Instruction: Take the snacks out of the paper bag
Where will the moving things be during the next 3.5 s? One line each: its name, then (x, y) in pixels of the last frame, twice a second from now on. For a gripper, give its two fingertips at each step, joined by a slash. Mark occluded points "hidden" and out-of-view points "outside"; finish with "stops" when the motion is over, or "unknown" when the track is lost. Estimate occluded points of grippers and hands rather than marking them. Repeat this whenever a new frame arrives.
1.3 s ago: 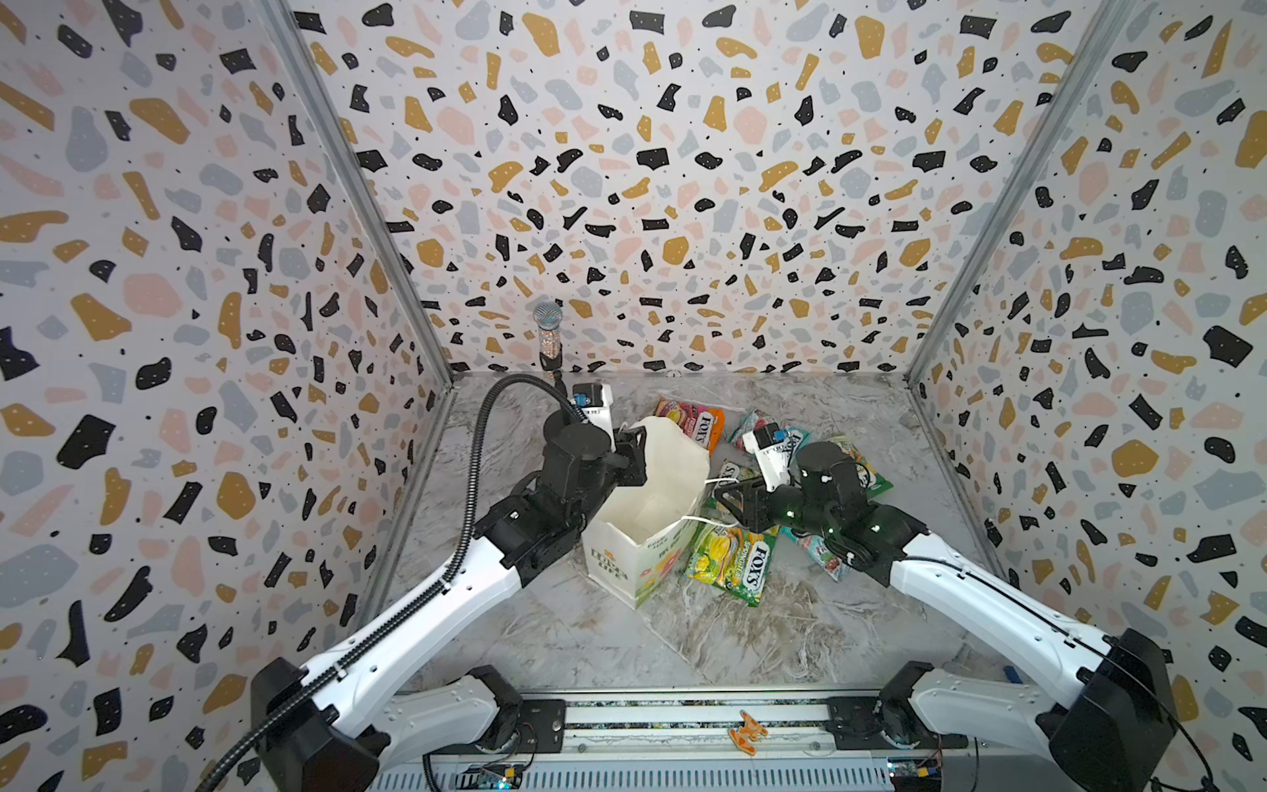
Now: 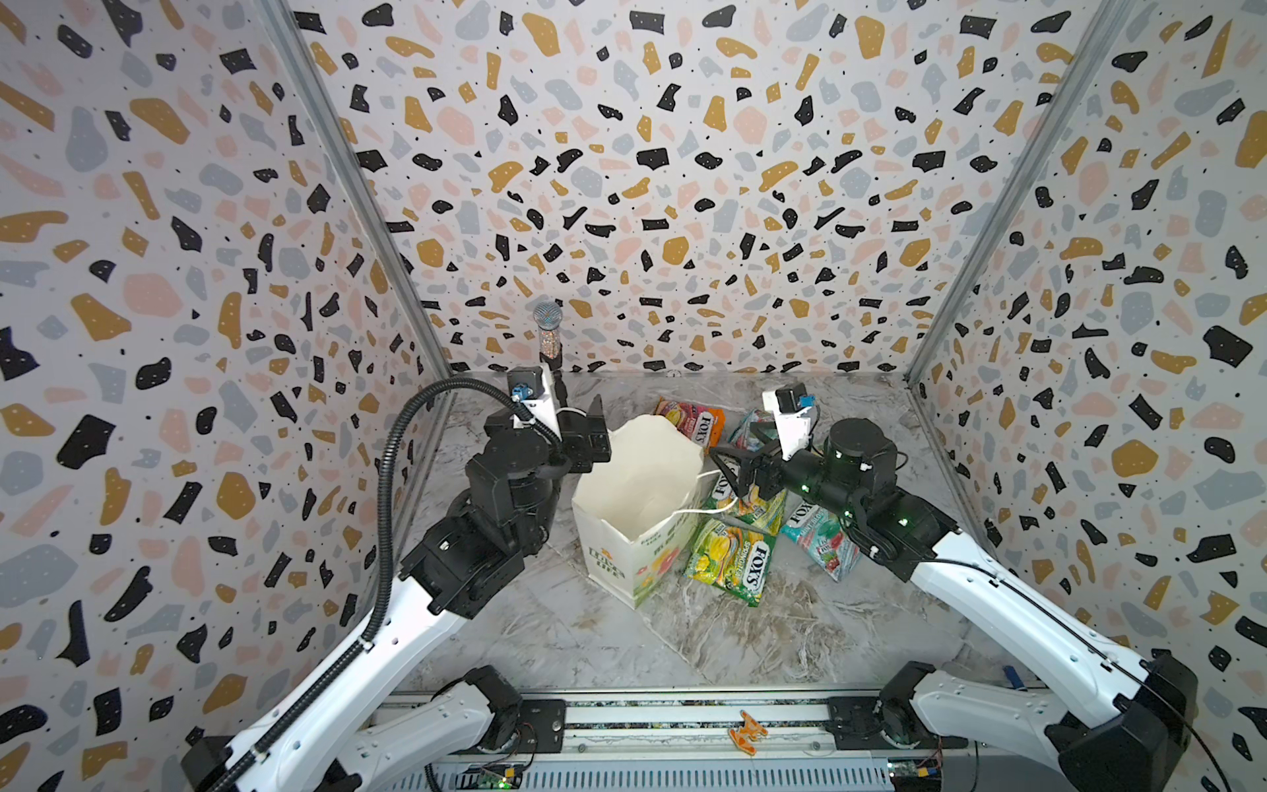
robot's left gripper: (530, 399)/(599, 400) (487, 405)/(560, 394) (413, 466)/(476, 429) (432, 514)/(486, 478) (451, 519)/(505, 493) (458, 513)/(511, 495) (470, 506)/(524, 493) (472, 500)/(525, 487)
robot's right gripper: (712, 454)/(748, 432) (726, 431)/(768, 416) (834, 430)/(888, 444) (870, 477)/(924, 495) (863, 489)/(916, 505) (859, 484)/(912, 497) (855, 490)/(906, 498) (839, 480)/(888, 483)

